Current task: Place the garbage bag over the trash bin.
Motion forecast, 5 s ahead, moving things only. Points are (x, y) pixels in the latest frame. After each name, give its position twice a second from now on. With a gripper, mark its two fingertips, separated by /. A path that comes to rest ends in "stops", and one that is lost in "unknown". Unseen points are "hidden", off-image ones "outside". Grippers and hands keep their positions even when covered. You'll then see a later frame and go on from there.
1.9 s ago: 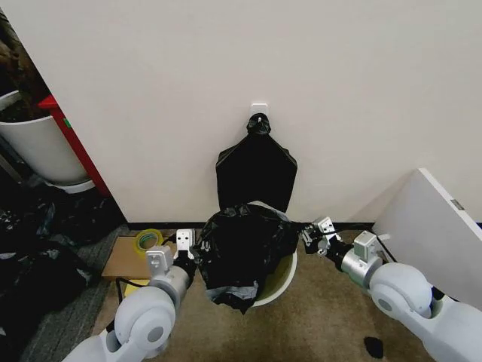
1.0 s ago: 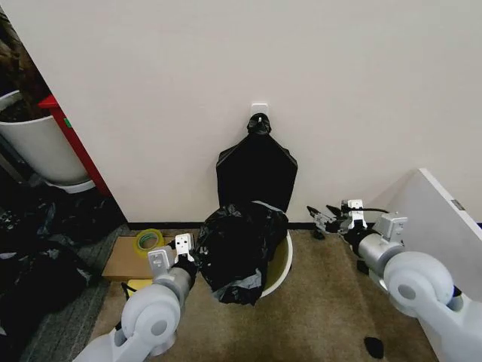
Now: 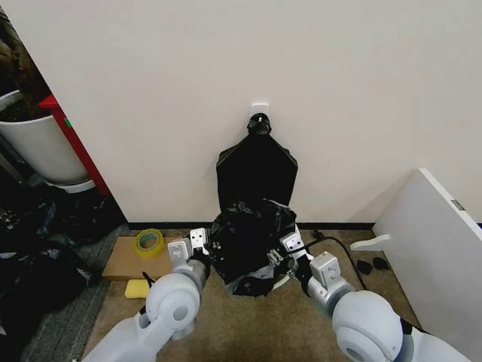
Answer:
black garbage bag: (252, 246) (250, 242) (249, 239) (247, 237) (246, 238) (246, 239) (251, 246) stops
white trash bin: (255, 249) (252, 246) (249, 243) (246, 241) (244, 242) (245, 242) (251, 248) stops
robot's left gripper: (218, 240)/(218, 240) (218, 239)/(218, 239) (205, 233)/(206, 233) (208, 234)/(208, 234) (203, 238)/(203, 238) (206, 237)/(207, 237) (211, 241)/(212, 241) (211, 241)/(211, 241) (207, 237)/(208, 237) (212, 239)/(212, 239) (216, 244)/(216, 244)
robot's right gripper: (276, 235)/(265, 241) (284, 235)/(284, 235) (297, 230)/(297, 230) (298, 244)/(298, 244) (306, 249)/(300, 252) (290, 255)/(268, 272) (276, 262)/(259, 278) (270, 272)/(267, 275) (269, 286)/(269, 286) (268, 296)/(268, 296) (284, 290)/(284, 290)

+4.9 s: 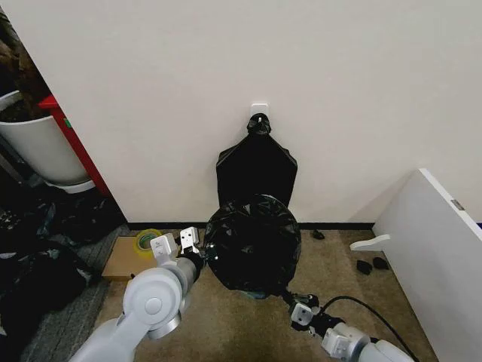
black garbage bag: (253, 246) (250, 248) (244, 244) (242, 244) (249, 265) (250, 275) (254, 276) (257, 277) (260, 279) (264, 280) (259, 276)
white trash bin: (253, 246) (250, 247) (244, 243) (242, 244) (249, 265) (250, 276) (254, 278) (257, 279) (260, 281) (264, 283) (259, 278)
robot's left gripper: (215, 243)/(215, 243) (213, 245)/(213, 245) (207, 238)/(207, 238) (205, 238)/(205, 238) (214, 245)/(214, 245) (212, 246)/(212, 246) (218, 248)/(218, 248) (219, 246)/(219, 246) (222, 248)/(222, 248) (226, 248)/(226, 248) (220, 249)/(220, 249)
robot's right gripper: (281, 291)/(281, 291) (271, 294)/(269, 300) (264, 303)/(253, 331) (267, 259)/(242, 294) (298, 222)/(280, 231) (299, 219)/(286, 224) (292, 227)/(282, 231) (286, 230)/(285, 230) (284, 230)/(284, 230) (290, 228)/(290, 228) (317, 215)/(307, 217)

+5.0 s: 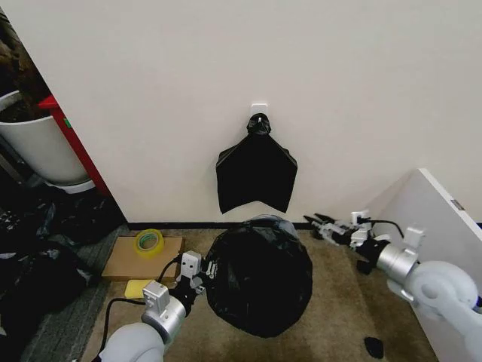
black garbage bag: (259, 276) (246, 268) (255, 265) (260, 269) (266, 272) (270, 276) (270, 277) (270, 278) (264, 277) (242, 260) (238, 257)
white trash bin: (259, 278) (246, 269) (255, 266) (260, 270) (266, 273) (271, 275) (271, 276) (272, 278) (265, 275) (243, 257) (241, 255)
robot's left gripper: (220, 249)/(220, 249) (211, 249)/(211, 249) (218, 253)/(219, 253) (228, 254)/(228, 254) (231, 257)/(231, 257) (229, 254)/(229, 254) (228, 253)/(228, 253) (228, 254)/(229, 254) (223, 251)/(223, 251) (207, 246)/(207, 246) (203, 248)/(203, 248)
robot's right gripper: (317, 215)/(307, 217) (319, 217)/(299, 221) (281, 255)/(274, 258) (263, 272)/(263, 272) (258, 268)/(258, 268) (259, 262)/(259, 262) (251, 261)/(251, 261) (249, 263)/(249, 263) (249, 261)/(249, 261) (253, 245)/(241, 251) (290, 262)/(263, 272)

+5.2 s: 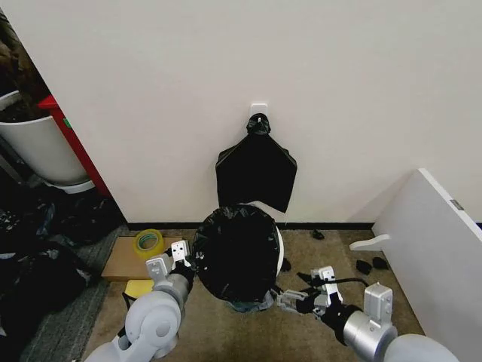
black garbage bag: (236, 256) (238, 256) (239, 255) (241, 254) (245, 252) (250, 259) (248, 256) (248, 254) (253, 252) (255, 248) (256, 247)
white trash bin: (240, 254) (240, 254) (241, 253) (243, 253) (245, 253) (250, 258) (248, 255) (248, 252) (253, 252) stops
robot's left gripper: (203, 249)/(203, 249) (204, 249)/(204, 249) (205, 247)/(205, 247) (205, 247)/(205, 247) (207, 248)/(207, 248) (213, 254)/(213, 254) (205, 260)/(205, 260) (217, 254)/(217, 254) (220, 256)/(220, 256) (216, 248)/(228, 244) (200, 246)/(226, 240)
robot's right gripper: (295, 275)/(267, 283) (276, 287)/(258, 292) (271, 287)/(268, 288) (281, 283)/(281, 283) (294, 284)/(294, 284) (289, 287)/(289, 287) (309, 282)/(295, 283) (321, 271)/(291, 271) (318, 270)/(288, 270) stops

